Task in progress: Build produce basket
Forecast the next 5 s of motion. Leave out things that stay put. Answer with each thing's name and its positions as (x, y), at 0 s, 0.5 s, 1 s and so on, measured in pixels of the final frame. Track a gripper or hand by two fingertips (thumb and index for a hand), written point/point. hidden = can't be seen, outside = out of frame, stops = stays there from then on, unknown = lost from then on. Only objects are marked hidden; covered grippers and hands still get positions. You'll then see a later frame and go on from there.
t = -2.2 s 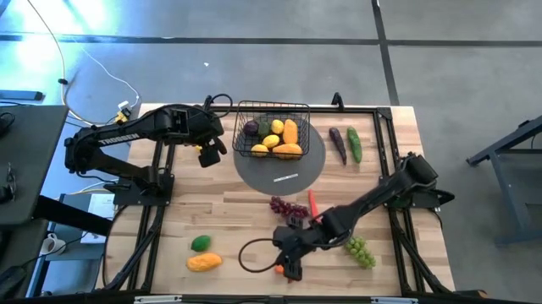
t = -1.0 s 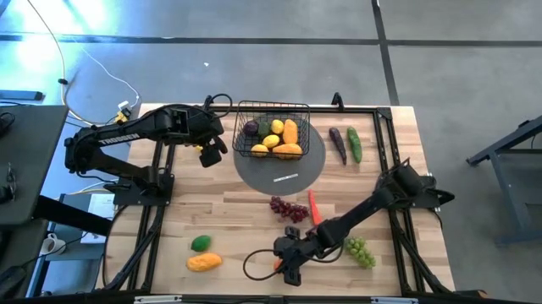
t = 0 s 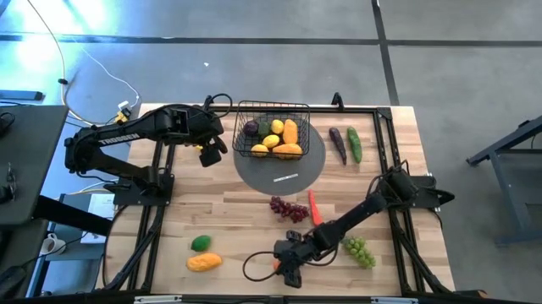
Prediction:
small orange peach: (279, 264) (279, 265) (279, 266) (275, 223) (271, 179) (269, 142) (274, 133) (277, 129) (278, 131) stops
robot's left gripper: (211, 129)/(217, 144) (211, 129)/(217, 143) (211, 129)/(217, 143) (210, 126)/(215, 140) (206, 121)/(213, 135) (201, 116)/(209, 129) (195, 114)/(207, 123) (192, 114)/(205, 119) (196, 117)/(208, 124) (197, 119)/(208, 126) (193, 124)/(206, 130)
robot's right gripper: (279, 273)/(280, 259) (279, 274)/(280, 262) (276, 270)/(277, 261) (264, 245)/(267, 237) (256, 196)/(260, 189) (265, 147)/(269, 141) (274, 133)/(278, 126) (275, 136)/(280, 130) (273, 136)/(278, 130) (273, 134)/(281, 127) (274, 120)/(283, 113)

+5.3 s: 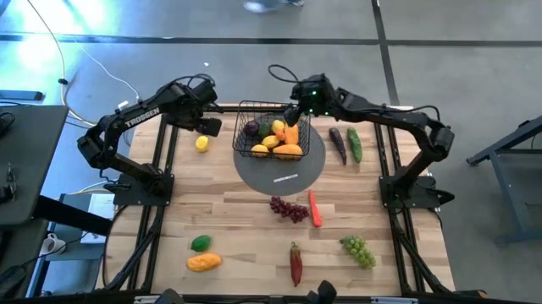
yellow lemon: (202, 144) (202, 144) (202, 144) (202, 145) (202, 145) (202, 145) hidden (238, 101) (252, 119) (255, 128) (257, 132)
robot's left gripper: (192, 129)/(205, 133) (194, 141)/(207, 142) (195, 143)/(208, 144) (194, 143)/(207, 143) (194, 144)/(205, 144) (200, 144)/(206, 145) (212, 114)/(218, 115) (235, 102)/(240, 104) (248, 121)/(253, 123) (253, 131)/(257, 134) (252, 135)/(258, 139)

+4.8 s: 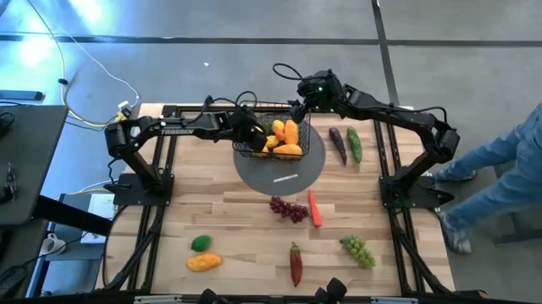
yellow lemon: (257, 132) hidden (250, 141) stops
robot's left gripper: (253, 134)/(258, 137) (253, 132)/(260, 137) (250, 126)/(258, 132) (239, 125)/(244, 134) (228, 125)/(231, 136) (220, 137)/(224, 147) (214, 150)/(217, 160) (213, 155)/(214, 167) (211, 139)/(212, 151) (211, 128)/(213, 140) (210, 120)/(214, 131)
robot's right gripper: (288, 101)/(297, 92) (289, 102)/(297, 93) (289, 103)/(297, 94) (279, 118)/(287, 109) (276, 142)/(284, 134) (287, 174)/(295, 166) (312, 180)/(321, 171) (330, 165)/(340, 156) (343, 144)/(354, 138) (348, 132)/(361, 128) (352, 121)/(365, 119)

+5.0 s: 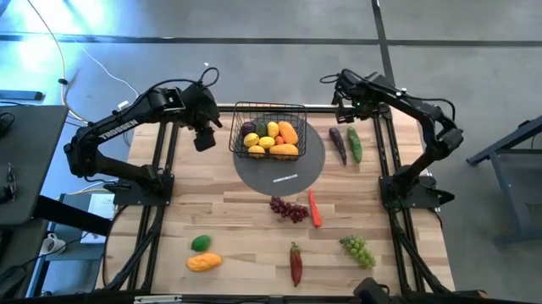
green cucumber: (355, 144) (355, 144) (355, 144) (355, 144) (357, 144) (349, 120) (326, 95) (301, 101) (286, 115) (284, 122) (282, 130)
robot's left gripper: (210, 120)/(214, 131) (209, 114)/(213, 125) (208, 112)/(213, 123) (208, 112)/(213, 122) (209, 112)/(213, 123) (209, 111)/(213, 123) (207, 110)/(212, 120) stops
robot's right gripper: (352, 121)/(365, 119) (353, 135)/(365, 133) (350, 142)/(362, 140) (350, 148)/(362, 147) (354, 147)/(359, 147) (347, 124)/(352, 125) (323, 95)/(327, 96) (299, 104)/(303, 104) (283, 124)/(287, 122) (281, 132)/(285, 130) (279, 131)/(288, 129)

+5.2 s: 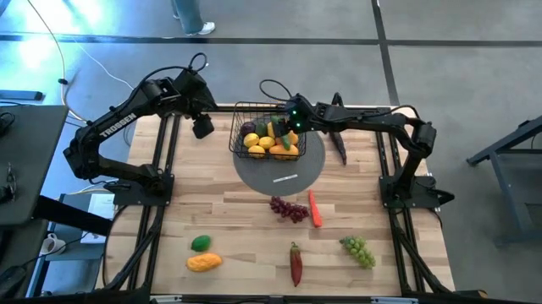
human hand: outside outside outside outside outside (199, 302)/(200, 288) (190, 298)/(194, 279) (189, 293)/(192, 274) (192, 284)/(192, 267) (192, 277)/(191, 260) (192, 273)/(190, 256)
robot's left gripper: (205, 108)/(210, 118) (199, 103)/(207, 115) (193, 103)/(205, 110) (197, 109)/(208, 115) (195, 111)/(206, 116) (195, 111)/(207, 115) (192, 115)/(205, 118) (192, 119)/(206, 119) (193, 124)/(209, 119) stops
robot's right gripper: (276, 127)/(285, 124) (272, 114)/(281, 111) (279, 95)/(287, 90) (283, 86)/(292, 82) stops

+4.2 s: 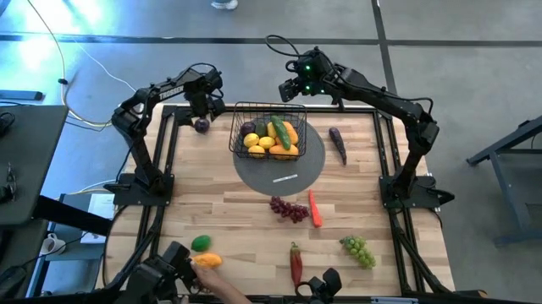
dark purple plum: (202, 125) (202, 125) (201, 125) (201, 125) (208, 121) (223, 112) (239, 103) (248, 110) (255, 119) (259, 125) (262, 127)
human hand: (193, 279)/(192, 263) (192, 275)/(190, 258) (192, 274)/(190, 257) (192, 277)/(191, 261) (198, 283)/(200, 268) (215, 293)/(219, 280) (232, 302)/(238, 292) outside outside outside outside
robot's left gripper: (194, 127)/(210, 122) (193, 125)/(209, 119) (194, 130)/(209, 124) (195, 130)/(208, 125) (197, 126)/(208, 122) (210, 109)/(222, 108) (235, 102)/(246, 104) (243, 111)/(253, 116) (243, 115)/(255, 121) (241, 113)/(256, 123) (236, 108)/(249, 121)

